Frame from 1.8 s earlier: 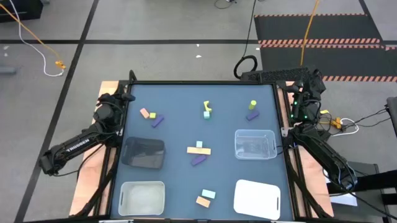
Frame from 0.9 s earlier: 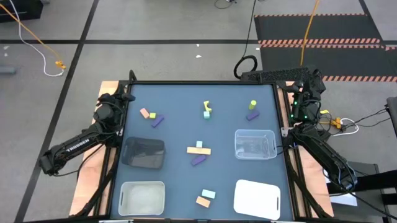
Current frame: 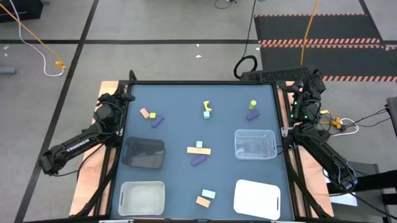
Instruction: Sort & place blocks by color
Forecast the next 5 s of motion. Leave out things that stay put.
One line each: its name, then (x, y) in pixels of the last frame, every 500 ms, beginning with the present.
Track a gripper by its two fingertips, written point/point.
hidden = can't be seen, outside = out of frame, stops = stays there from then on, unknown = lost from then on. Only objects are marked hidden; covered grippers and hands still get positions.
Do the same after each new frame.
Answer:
robot's right gripper: (299, 76)/(306, 79) (299, 76)/(306, 79) (299, 76)/(306, 79) (299, 76)/(306, 79) (295, 75)/(300, 78) (265, 88)/(267, 86) (259, 98)/(259, 95) (262, 94)/(263, 89) (260, 85)/(262, 80) (261, 91)/(268, 89) (251, 100)/(258, 98)

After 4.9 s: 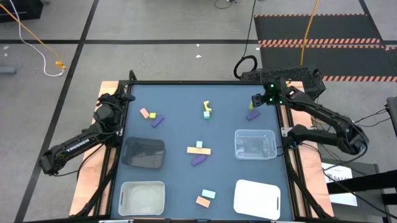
yellow-green cylinder block: (252, 105) hidden hidden hidden hidden hidden (229, 133) (246, 141) (253, 141) stops
robot's right gripper: (253, 98)/(259, 97) (250, 102)/(258, 100) (249, 103)/(253, 102) (247, 93)/(250, 92) (230, 87)/(231, 84) (223, 106)/(223, 102) (226, 135)/(227, 133) (244, 138)/(246, 136) (250, 139)/(255, 136) (236, 133)/(240, 123) (240, 120)/(246, 109)

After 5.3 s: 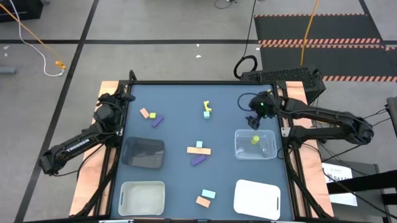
purple rectangular block: (252, 115) (252, 115) (252, 115) (252, 115) (252, 115) (252, 115) hidden hidden (213, 97) (210, 110) (212, 146)
robot's right gripper: (246, 118)/(253, 106) (252, 122)/(255, 111) (250, 122)/(251, 111) (251, 123)/(252, 112) (251, 122)/(252, 111) (250, 122)/(252, 112) (250, 119)/(251, 115) (237, 105)/(239, 103) (213, 92)/(214, 89) (208, 111)/(208, 108) (211, 147)/(211, 146)

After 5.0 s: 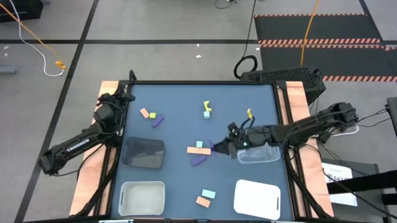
purple rectangular block: (212, 146) (234, 172) (247, 185) (257, 195) stops
yellow-green arch block: (207, 107) (207, 107) (207, 107) (207, 107) (207, 107) (207, 107) hidden hidden hidden hidden (200, 99)
robot's right gripper: (211, 147)/(211, 146) (232, 173)/(233, 173) (263, 195)/(265, 194) (260, 198)/(268, 196) (229, 171)/(229, 163) (207, 120)/(212, 115) (201, 108)/(207, 105) (201, 105)/(208, 102) (205, 105)/(207, 104) (201, 102)/(202, 101) (198, 98)/(199, 97)

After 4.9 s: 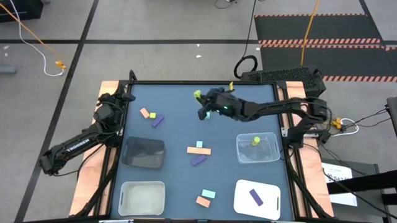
yellow-green arch block: (198, 96) (206, 109) (209, 116) (224, 121) (247, 139) (249, 149) (246, 155) stops
robot's right gripper: (197, 97)/(198, 96) (209, 113)/(209, 112) (209, 117)/(209, 116) (221, 120)/(222, 119) (248, 141)/(248, 140) (254, 145)/(255, 144) (252, 147)/(256, 143) (241, 149)/(243, 142) (235, 142)/(237, 135) (233, 134)/(235, 126) (233, 132)/(235, 124)

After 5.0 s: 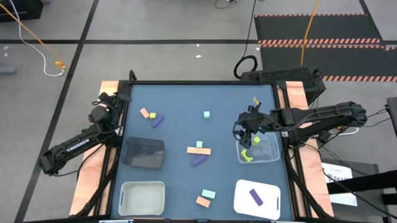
robot's left gripper: (127, 82)/(127, 82) (128, 83)/(128, 83) (130, 83)/(130, 83) (134, 85)/(134, 85) (139, 93)/(139, 93) (148, 97)/(148, 97) (147, 97)/(150, 98) (139, 111)/(143, 110) (142, 112)/(147, 110) stops

